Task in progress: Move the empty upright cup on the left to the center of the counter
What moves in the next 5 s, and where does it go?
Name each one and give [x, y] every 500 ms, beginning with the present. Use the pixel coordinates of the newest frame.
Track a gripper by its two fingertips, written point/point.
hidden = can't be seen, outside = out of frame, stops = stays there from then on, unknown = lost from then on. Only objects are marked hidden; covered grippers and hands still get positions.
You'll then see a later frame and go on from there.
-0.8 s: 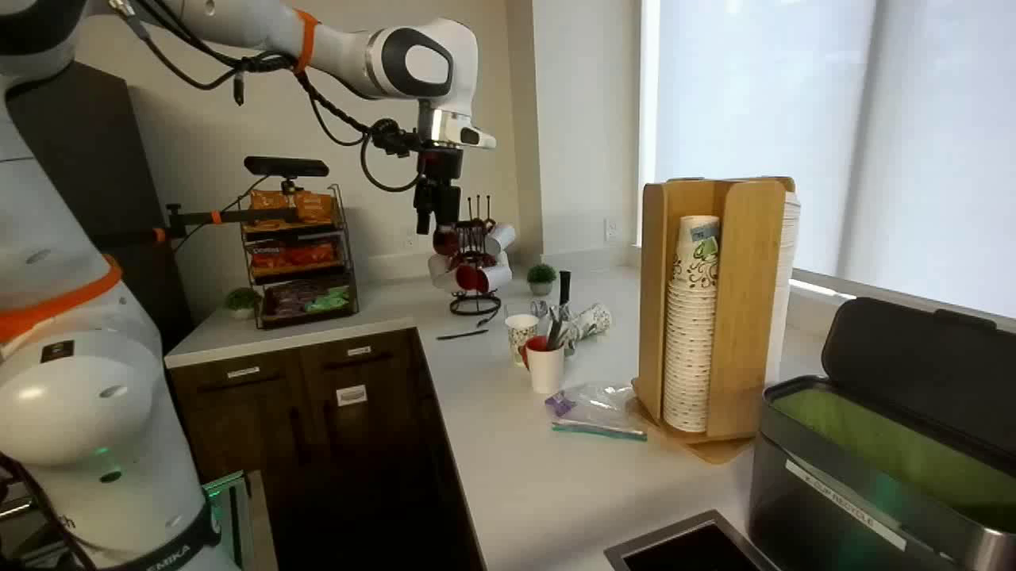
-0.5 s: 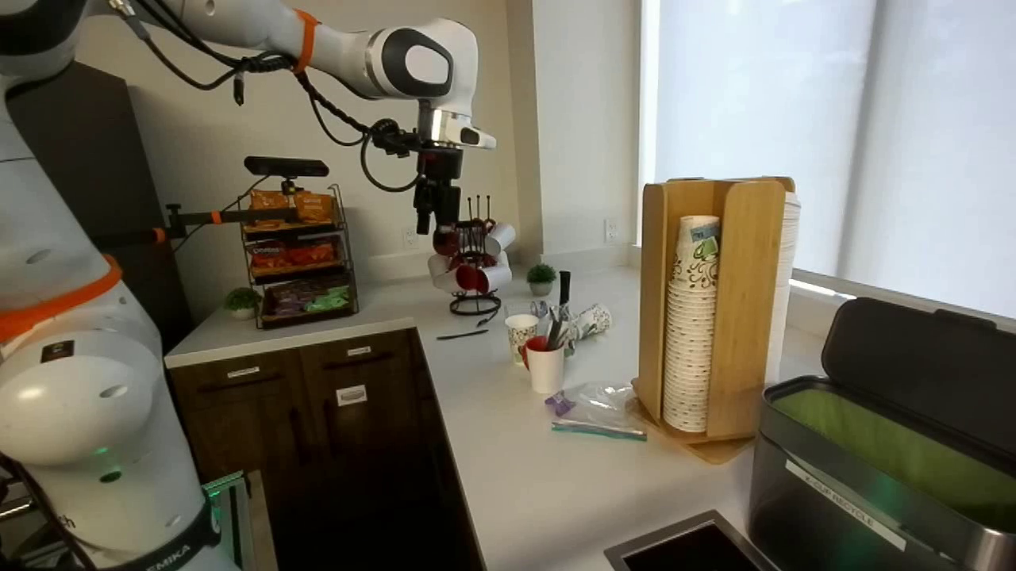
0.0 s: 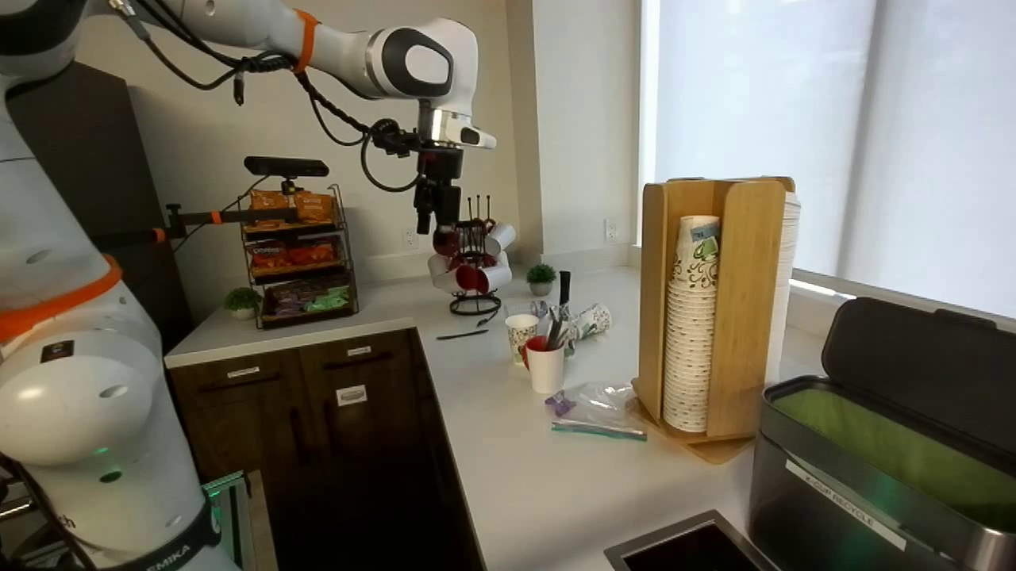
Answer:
gripper: [442, 247]/[425, 236] [491, 253]/[473, 238] [506, 259]/[488, 243] [523, 267]/[505, 252] [524, 284]/[505, 272] [527, 290]/[508, 277] [526, 309]/[506, 297] [540, 314]/[521, 300] [535, 325]/[515, 312] [536, 327]/[520, 315] [532, 332]/[524, 325]

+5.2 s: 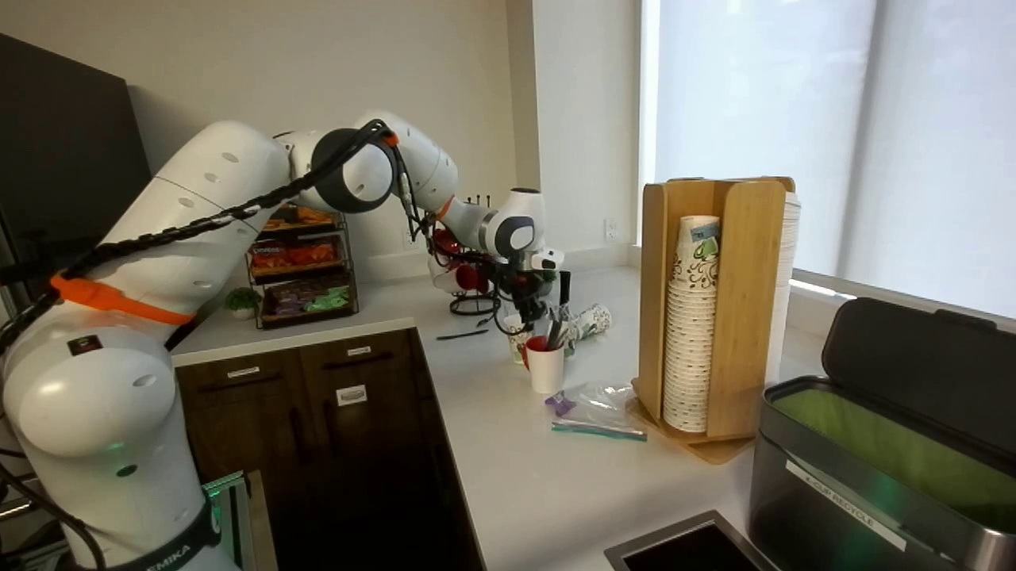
white patterned paper cup: [522, 338] [515, 324] [527, 291] [538, 270] [543, 278] [558, 301] [573, 323] [581, 348] [591, 389] [596, 416] [602, 435]
gripper: [530, 331]/[526, 328] [524, 320]/[523, 319] [528, 279]/[527, 279] [536, 263]/[536, 262] [533, 271]/[533, 270] [551, 270]/[551, 268] [557, 327]/[558, 326] [561, 343]/[562, 341] [566, 391]/[568, 389] [575, 416]/[577, 415] [577, 437]/[579, 436]

